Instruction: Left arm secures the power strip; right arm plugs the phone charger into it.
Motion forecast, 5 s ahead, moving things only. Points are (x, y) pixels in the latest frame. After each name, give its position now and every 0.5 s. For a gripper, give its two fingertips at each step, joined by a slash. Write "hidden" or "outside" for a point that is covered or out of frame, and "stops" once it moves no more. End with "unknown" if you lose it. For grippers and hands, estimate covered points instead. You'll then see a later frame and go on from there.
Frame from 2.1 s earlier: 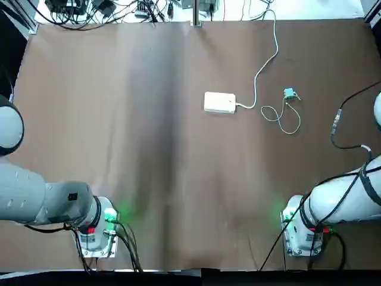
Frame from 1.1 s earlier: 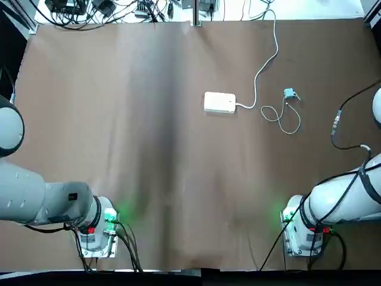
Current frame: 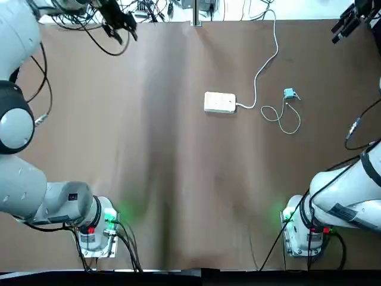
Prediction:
light blue phone charger with white cable: (289, 94) (289, 94) (289, 94) (289, 94) (289, 94) (289, 94) (289, 94) (289, 94) (289, 94) (289, 94) (292, 87)
left gripper: (121, 44)/(136, 40) (147, 56)/(158, 52) (172, 67)/(175, 66) (188, 82)/(191, 81) (199, 94)/(201, 92) (206, 99)/(208, 97) (209, 100)/(211, 99) stops
right gripper: (332, 32)/(334, 42) (314, 50)/(322, 64) (298, 70)/(306, 85) (292, 80)/(299, 95) (288, 85)/(295, 100) (286, 85)/(292, 102) (285, 86)/(290, 102) (285, 87)/(289, 102) (285, 88)/(289, 101) (286, 89)/(288, 99) (289, 83)/(291, 92)

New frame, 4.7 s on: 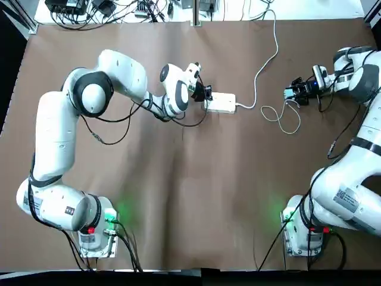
light blue phone charger with white cable: (289, 94) (295, 80) (302, 67) (310, 47) (316, 28) (311, 27) (300, 27) (284, 40) (272, 64) (249, 84) (236, 86)
right gripper: (286, 89)/(288, 98) (292, 76)/(294, 86) (298, 64)/(301, 73) (305, 44)/(308, 52) (312, 28)/(313, 33) (306, 27)/(310, 31) (294, 26)/(302, 30) (278, 36)/(288, 40) (267, 59)/(278, 62) (244, 80)/(255, 82) (231, 82)/(242, 85)

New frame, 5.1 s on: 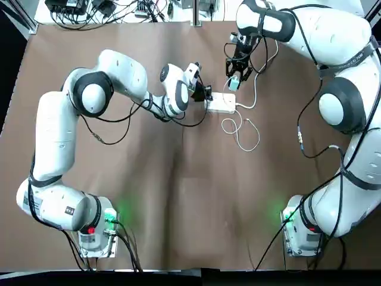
light blue phone charger with white cable: (234, 84) (228, 85) (226, 91) (226, 93) (227, 94) (226, 96) (224, 98) stops
right gripper: (229, 80)/(239, 83) (224, 82)/(234, 84) (221, 88)/(231, 90) (221, 90)/(231, 92) (222, 91)/(232, 93) (221, 93)/(231, 95) (220, 95)/(230, 97) stops

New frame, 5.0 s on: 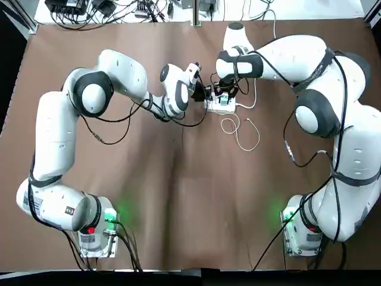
left gripper: (210, 101)/(213, 99) (210, 101)/(213, 99) (210, 101)/(213, 99) (210, 101)/(213, 99) (210, 101)/(213, 99) (210, 101)/(213, 99) (210, 101)/(213, 99) (210, 101)/(213, 99) (211, 101)/(214, 100) (208, 95)/(210, 94) (200, 85)/(202, 84)
right gripper: (218, 98)/(229, 99) (218, 98)/(229, 99) (218, 98)/(229, 99) (218, 99)/(229, 100) (217, 99)/(229, 100) (220, 92)/(235, 94) (232, 72)/(249, 75) (265, 40)/(284, 44) outside outside outside

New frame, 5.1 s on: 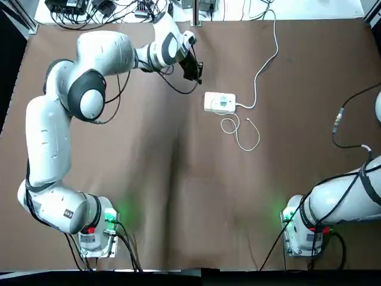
left gripper: (199, 84)/(201, 83) (179, 67)/(181, 66) (149, 42)/(151, 41) (117, 26)/(119, 24) outside outside outside outside outside outside outside

